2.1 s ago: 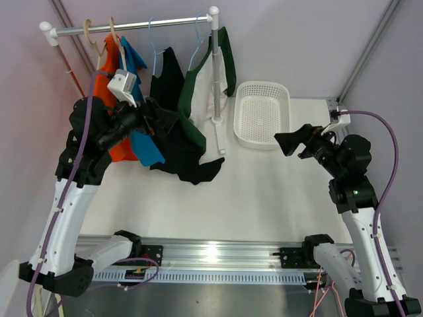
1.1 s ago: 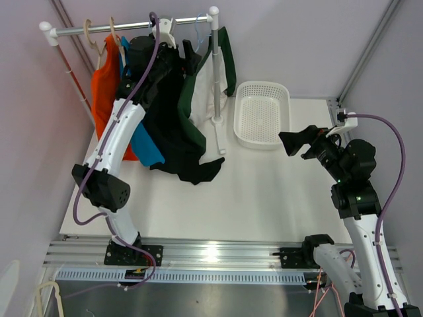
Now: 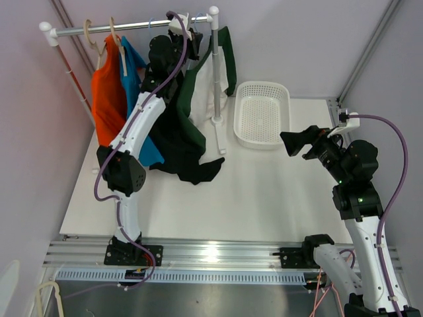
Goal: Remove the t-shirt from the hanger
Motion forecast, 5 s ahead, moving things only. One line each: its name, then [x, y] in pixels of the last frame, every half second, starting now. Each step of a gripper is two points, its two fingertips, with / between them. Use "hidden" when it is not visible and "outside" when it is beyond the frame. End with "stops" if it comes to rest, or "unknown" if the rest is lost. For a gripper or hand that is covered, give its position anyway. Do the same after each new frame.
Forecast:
green and white t-shirt: [204, 89] [202, 90] [197, 89] [195, 95] [183, 114] [186, 122] [185, 130] [182, 164] [192, 167] [215, 161] [230, 102]
black t-shirt: [176, 129] [175, 129] [173, 131] [169, 133] [160, 132] [160, 132] [160, 132] [165, 130] stops
light blue wire hanger: [200, 58] [197, 58] [187, 57] [178, 65] [154, 78] [158, 83] [153, 89] [158, 113] [135, 139] [99, 176] [124, 180]
robot's left gripper: [202, 35]/[202, 35] [200, 33]/[200, 33] [186, 29]/[186, 29] [180, 48]/[180, 48] [150, 63]/[150, 63] [160, 68]/[160, 68] [146, 60]/[146, 60] [163, 70]/[163, 70] [165, 88]/[165, 88] [74, 136]/[74, 136] [131, 142]/[131, 142]
robot's right gripper: [282, 132]/[303, 131] [282, 133]/[303, 131] [278, 133]/[298, 132] [228, 147]/[241, 134] [179, 178]/[191, 153] [158, 188]/[171, 163] [165, 191]/[165, 191] [156, 233]/[156, 233] [176, 224]/[176, 224] [233, 145]/[233, 145] [254, 15]/[254, 15]

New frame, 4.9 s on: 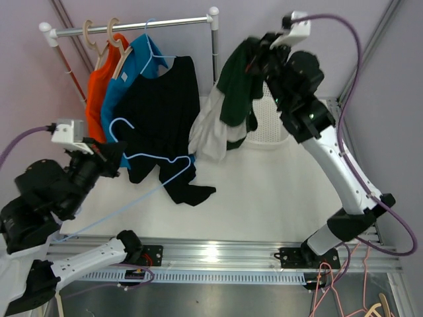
green and white t-shirt: [227, 104] [244, 91] [243, 116] stops
light blue wire hanger: [122, 182] [132, 174] [142, 168] [151, 160] [159, 160] [160, 160] [165, 107] [170, 72] [181, 63] [190, 62] [200, 61]
robot's left gripper: [125, 141]/[125, 141] [139, 136]/[139, 136] [146, 134]/[146, 134] [152, 125]/[152, 125] [167, 119]/[167, 119] [174, 129]/[174, 129] [166, 74]/[166, 74] [165, 33]/[165, 33] [187, 29]/[187, 29] [193, 31]/[193, 31] [203, 39]/[207, 40]
robot's right gripper: [246, 40]/[246, 40] outside [247, 87]/[265, 93] [233, 108]/[255, 109] [213, 148]/[225, 134] [215, 150]/[217, 127] [237, 136]/[251, 115] [242, 139]/[259, 122] [243, 141]/[260, 125] [247, 147]/[263, 129] [246, 148]/[262, 132]

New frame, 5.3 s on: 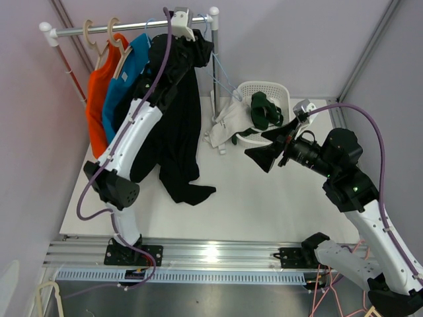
black t-shirt: [163, 128] [163, 128] [163, 128] [163, 128] [163, 128] [163, 124] [163, 125] [165, 135] [169, 151] [164, 162] [161, 181]
light blue wire hanger: [153, 73] [153, 73] [153, 73] [153, 73] [153, 72] [149, 67] [144, 67] [141, 78] [147, 98] [148, 101] [151, 112]
robot's left gripper: [206, 43]/[212, 44] [156, 26]/[183, 30] [143, 40]/[164, 41] [146, 48]/[162, 47] [154, 51]/[156, 51] [151, 43]/[151, 43] [137, 45]/[137, 45] [132, 59]/[132, 59] [141, 79]/[141, 79] [143, 69]/[143, 69] [149, 78]/[149, 78]
robot's right gripper: [246, 149]/[261, 133] [246, 151]/[261, 136] [245, 153]/[260, 137] [245, 154]/[260, 138] [244, 153]/[258, 138] [243, 154]/[258, 138] [235, 153]/[249, 137] [176, 193]/[184, 169] [145, 188]/[155, 162] [142, 205]/[142, 205] [139, 226]/[139, 226]

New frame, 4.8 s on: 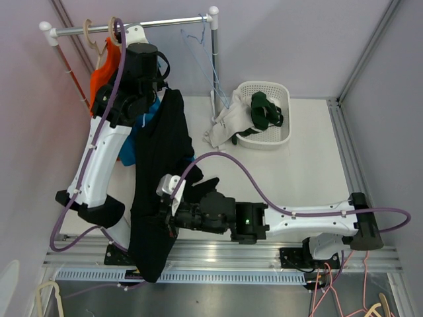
black t-shirt: [162, 182] [161, 181] [170, 199] [181, 188] [198, 175] [231, 140] [275, 94] [273, 100] [268, 119] [268, 125] [268, 125]
light blue wire hanger: [152, 111] [150, 114] [153, 112] [136, 124] [103, 150] [102, 158] [116, 155] [126, 150] [132, 142] [140, 118] [149, 87]
robot's left gripper: [152, 74]/[152, 74] [148, 79]/[148, 79] [154, 87]/[154, 87] [139, 84]/[139, 84] [38, 106]/[38, 106] [106, 113]/[106, 113] [116, 110]/[116, 110] [127, 108]/[127, 108] [128, 107]/[128, 107] [140, 74]/[140, 74] [155, 37]/[155, 37]
robot's right gripper: [140, 219]/[140, 219] [128, 228]/[128, 228] [141, 272]/[141, 272] [189, 210]/[189, 210] [222, 179]/[222, 179] [268, 46]/[268, 46] outside outside [253, 113]/[272, 118] [283, 78]/[308, 83] [280, 97]/[304, 102]

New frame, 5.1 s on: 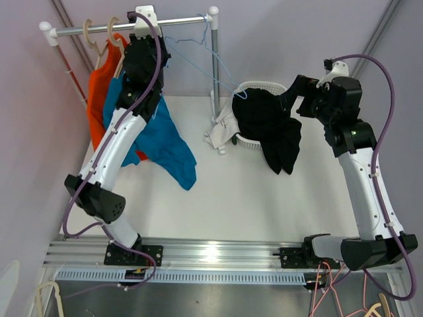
light blue wire hanger: [152, 79] hidden hidden hidden [172, 56] [169, 61] [168, 69] [177, 67] [183, 69] [179, 67] [185, 67]
robot's left gripper: [155, 32]/[155, 32] [155, 13]/[155, 13] [165, 12]/[165, 12] [175, 13]/[175, 13] [178, 14]/[178, 14] [168, 34]/[168, 34] [161, 41]/[161, 41] [176, 42]/[176, 42] [174, 64]/[196, 66] [122, 69]/[151, 71] [112, 74]/[136, 69]
robot's right gripper: [281, 96]/[306, 100] [279, 94]/[303, 98] [278, 98]/[301, 100] [279, 101]/[302, 103] [282, 106]/[304, 107] [278, 111]/[299, 110] [278, 112]/[299, 111] [277, 113]/[299, 112] [279, 114]/[300, 113] [277, 116]/[297, 115] [273, 116]/[292, 115]

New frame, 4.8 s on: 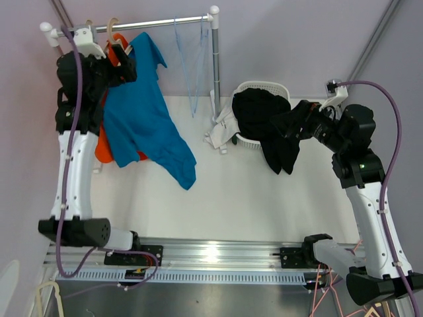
teal t-shirt: [144, 114] [144, 114] [144, 114] [151, 116] [148, 124] [156, 166] [160, 186] [165, 194] [184, 190] [211, 159] [326, 80]
light blue wire hanger: [200, 67] [205, 67] [204, 66] [207, 65] stops
beige plastic hanger: [124, 66] [124, 66] [124, 66] [131, 66] [123, 70] [130, 112] [138, 132] [146, 121] [115, 185] [125, 209] [133, 197]
robot's left gripper: [107, 65]/[133, 61] [111, 66]/[134, 61] [116, 49]/[126, 47] [131, 42]/[131, 42] [125, 40]/[125, 40] [123, 92]/[123, 92] [128, 109]/[128, 109] [148, 98]/[148, 98] [122, 136]/[122, 136] [133, 165]/[133, 165] [144, 154]/[144, 154]
robot's right gripper: [272, 117]/[292, 116] [273, 115]/[293, 113] [271, 114]/[290, 112] [271, 115]/[290, 112] [242, 135]/[257, 121] [171, 212]/[171, 181] [134, 201]/[134, 201] [151, 243]/[151, 243] [200, 170]/[200, 170] [248, 95]/[248, 95] outside

